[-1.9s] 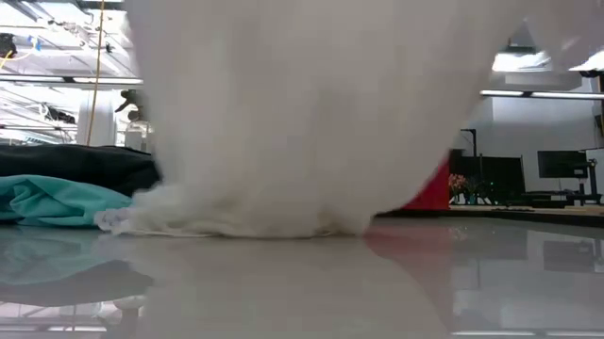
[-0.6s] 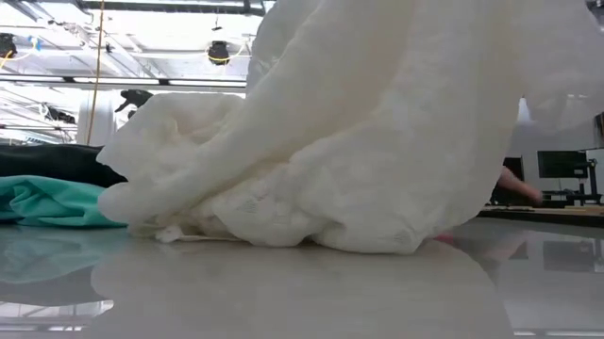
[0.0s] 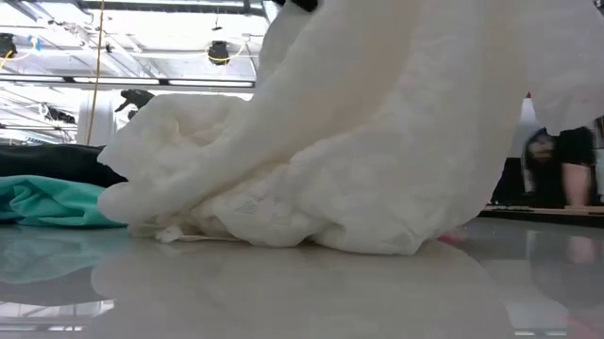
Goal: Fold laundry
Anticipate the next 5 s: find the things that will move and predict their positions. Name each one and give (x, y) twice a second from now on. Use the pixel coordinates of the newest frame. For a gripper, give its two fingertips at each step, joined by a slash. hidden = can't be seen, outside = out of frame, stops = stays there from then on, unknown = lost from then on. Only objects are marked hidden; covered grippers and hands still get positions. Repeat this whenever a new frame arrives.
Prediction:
white lace shirt: (359, 122) (335, 119) (306, 122) (273, 129) (249, 135) (231, 141) (231, 141) (231, 141) (231, 141) (232, 139) (245, 129)
robot's left gripper: (316, 16)/(316, 8) outside outside outside outside outside outside outside outside outside outside
robot's right gripper: outside outside outside outside outside outside/(333, 33) (349, 11)/(329, 46) (313, 57)/(296, 88) (307, 51)/(282, 88) (296, 72)/(279, 101) (350, 10)/(350, 11)

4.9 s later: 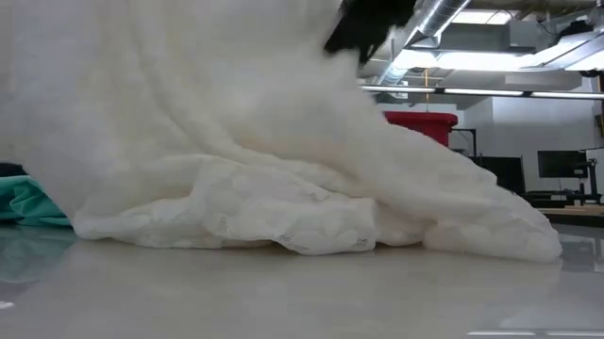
white lace shirt: (236, 132) (283, 118) (321, 95) (340, 86) (342, 100) (331, 97) (345, 91) (373, 99) (302, 169) (568, 118) (388, 118)
robot's right gripper: (333, 40)/(333, 41) outside outside outside outside outside outside outside outside outside outside

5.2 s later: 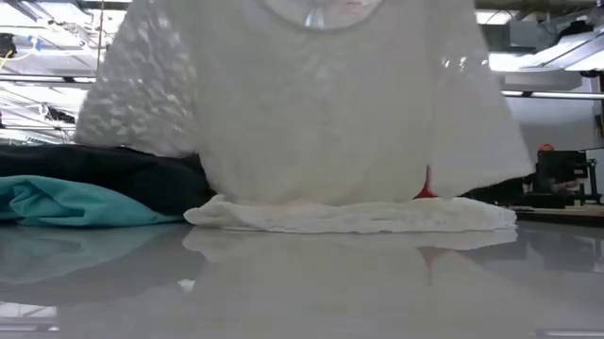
white lace shirt: (316, 118) (326, 149) hidden (42, 52) (159, 91) (260, 118) (291, 129) (302, 155) (302, 169) stops
robot's left gripper: outside outside outside outside outside outside outside (208, 77)/(208, 77) (247, 99)/(246, 100) (243, 78)/(240, 88) (240, 35)/(230, 18)
robot's right gripper: outside outside outside outside outside outside outside (512, 107)/(514, 106) (492, 121)/(495, 119) (486, 122)/(498, 115) (467, 77)/(476, 86)

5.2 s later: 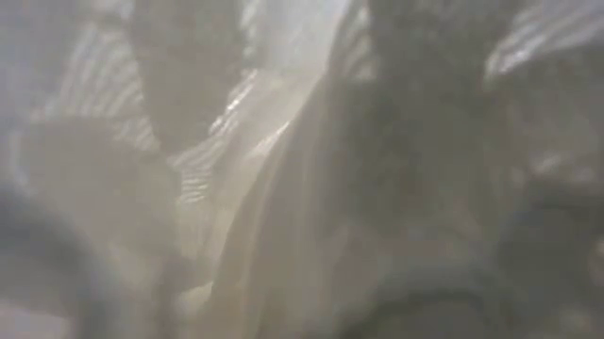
white lace shirt: (302, 169) (302, 169) (302, 169) (302, 169) (302, 169) (332, 184) (408, 219) (453, 240) (453, 240) (454, 241) (458, 242)
robot's left gripper: (243, 52)/(230, 36) (250, 110)/(246, 104) (242, 140)/(242, 140) (242, 86)/(242, 86) outside outside outside outside (226, 31)/(226, 31) (192, 59)/(192, 59) (193, 58)/(193, 58)
robot's right gripper: (493, 81)/(501, 91) outside outside (556, 173)/(556, 172) (506, 156)/(507, 156) outside (481, 189)/(482, 188) (409, 108)/(410, 108) (336, 141)/(338, 144) (302, 133)/(319, 159) (410, 287)/(424, 276)

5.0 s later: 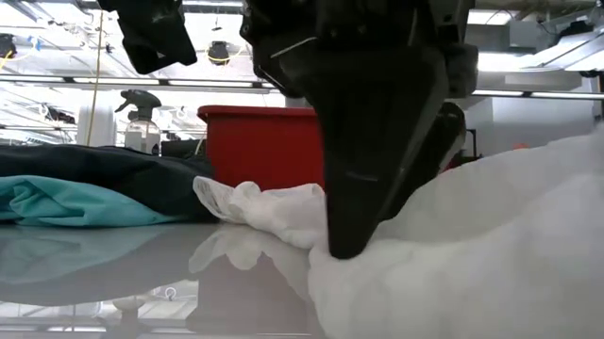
white lace shirt: (458, 243) (458, 223) (458, 221) (458, 222) (404, 215) (337, 224) (292, 243) (283, 250) (283, 248) (286, 236) (288, 226)
robot's left gripper: (192, 58)/(192, 58) (220, 41)/(219, 40) (255, 135)/(224, 146) (276, 201)/(253, 229) (259, 183)/(258, 183) (114, 101)/(114, 101) outside outside outside outside (67, 52)/(67, 52)
robot's right gripper: (395, 289)/(414, 278) outside outside outside outside outside outside outside outside (598, 224)/(600, 222) (532, 147)/(536, 143)

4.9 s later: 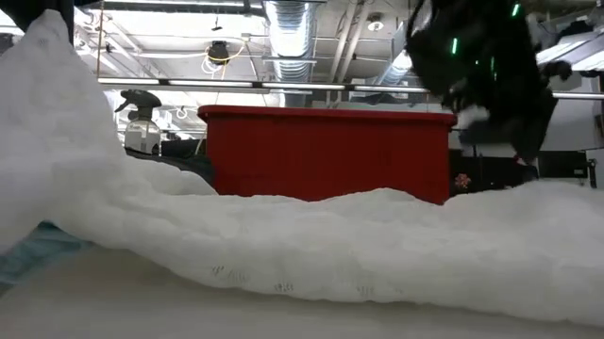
white lace shirt: (288, 226) (288, 226) (288, 225) (288, 223) (288, 222) (290, 220) (310, 205) (366, 133) (378, 123) (344, 199) (335, 217)
robot's left gripper: (63, 53)/(63, 53) (75, 52)/(75, 52) (86, 52)/(86, 52) (101, 51)/(101, 51) (111, 47)/(111, 47) (118, 46)/(118, 46) (128, 52)/(128, 52) outside outside outside outside
robot's right gripper: (532, 156)/(535, 152) outside outside outside outside outside outside outside outside outside outside

